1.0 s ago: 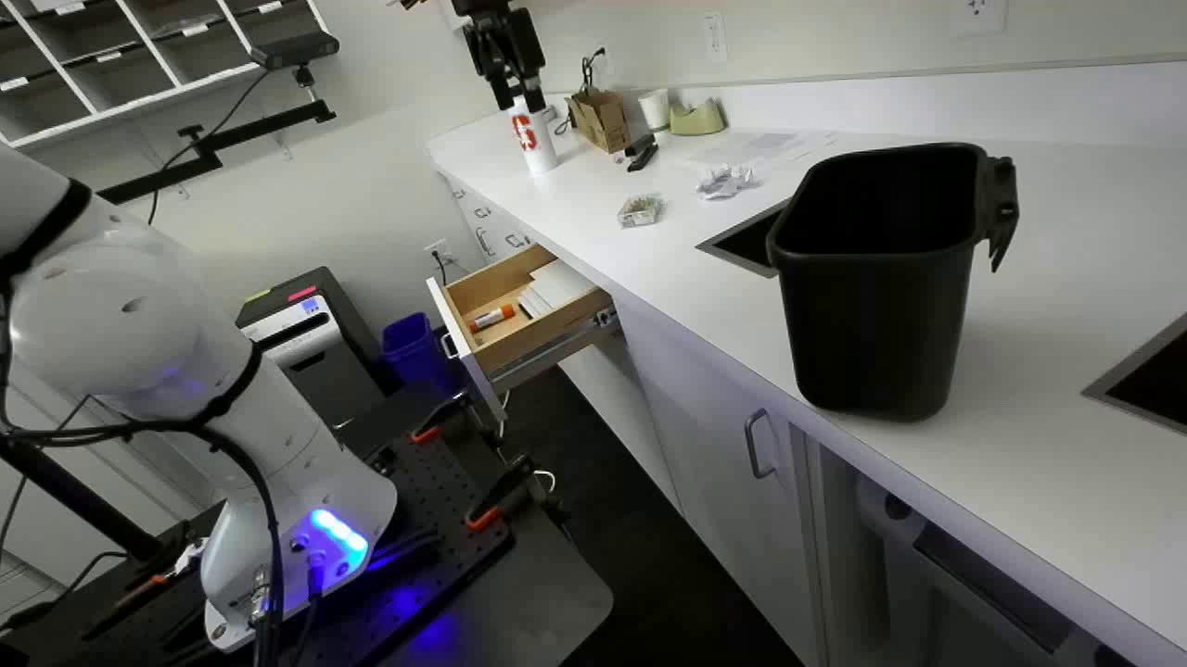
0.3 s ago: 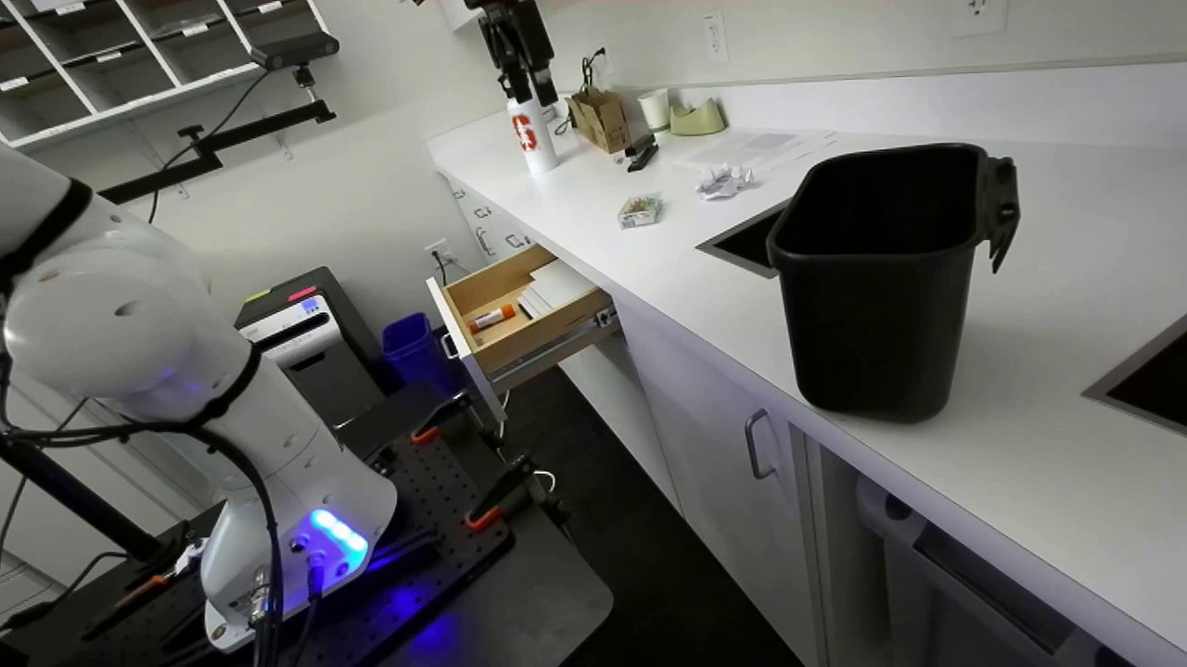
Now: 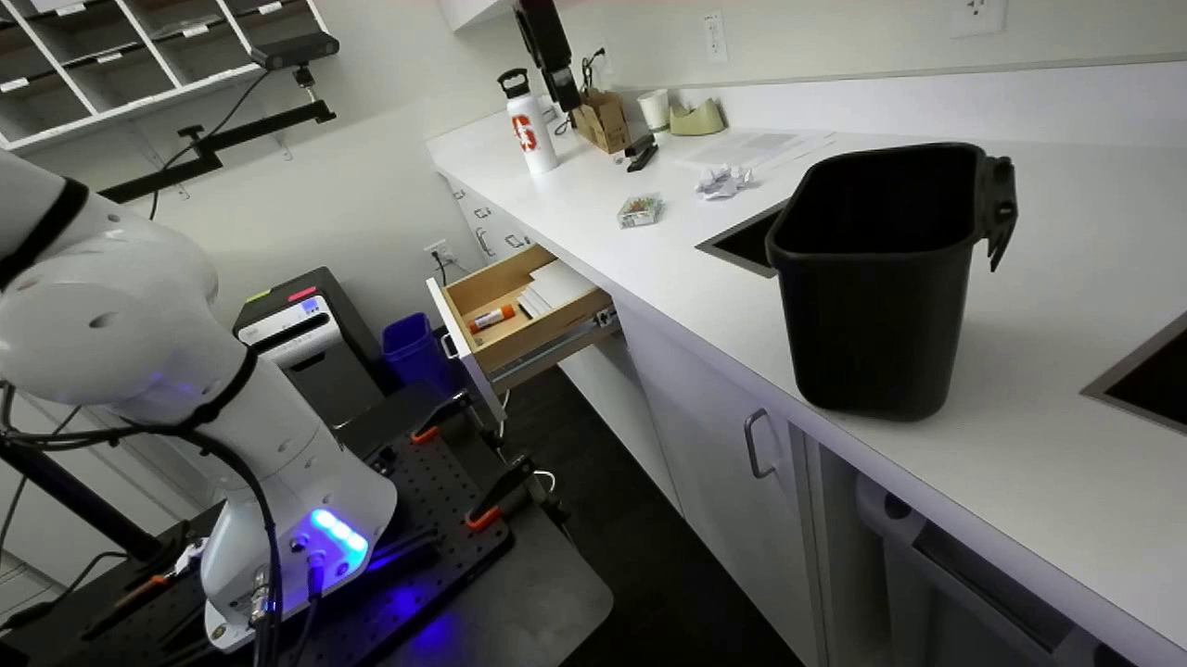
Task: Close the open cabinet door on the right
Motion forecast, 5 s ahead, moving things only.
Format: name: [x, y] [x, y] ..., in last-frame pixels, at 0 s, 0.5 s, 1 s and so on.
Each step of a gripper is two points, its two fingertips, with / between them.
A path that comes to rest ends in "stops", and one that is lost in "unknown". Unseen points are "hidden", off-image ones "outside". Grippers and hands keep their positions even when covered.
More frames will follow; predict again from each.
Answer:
gripper: [574, 108]/[563, 99] [544, 161]/[559, 143] [531, 185]/[556, 160] [472, 364]/[542, 287] [464, 441]/[550, 344] [433, 514]/[547, 410] outside outside outside outside outside

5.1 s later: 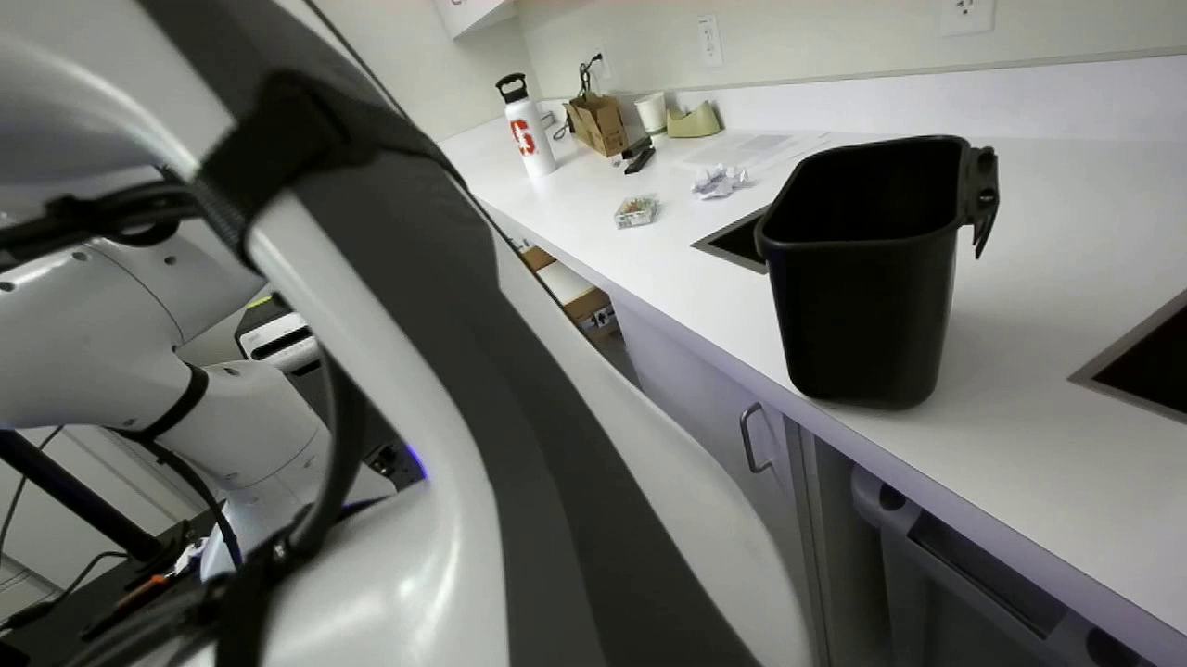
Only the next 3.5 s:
white cabinet door with metal handle: hidden [853, 634] [862, 617] [885, 601] [909, 591] [924, 585] stops
gripper: outside [707, 597]/[709, 596] [743, 520]/[744, 520] [758, 501]/[759, 500] [782, 478]/[782, 477] [761, 462]/[762, 460] [679, 479]/[679, 477] [625, 429]/[625, 428]

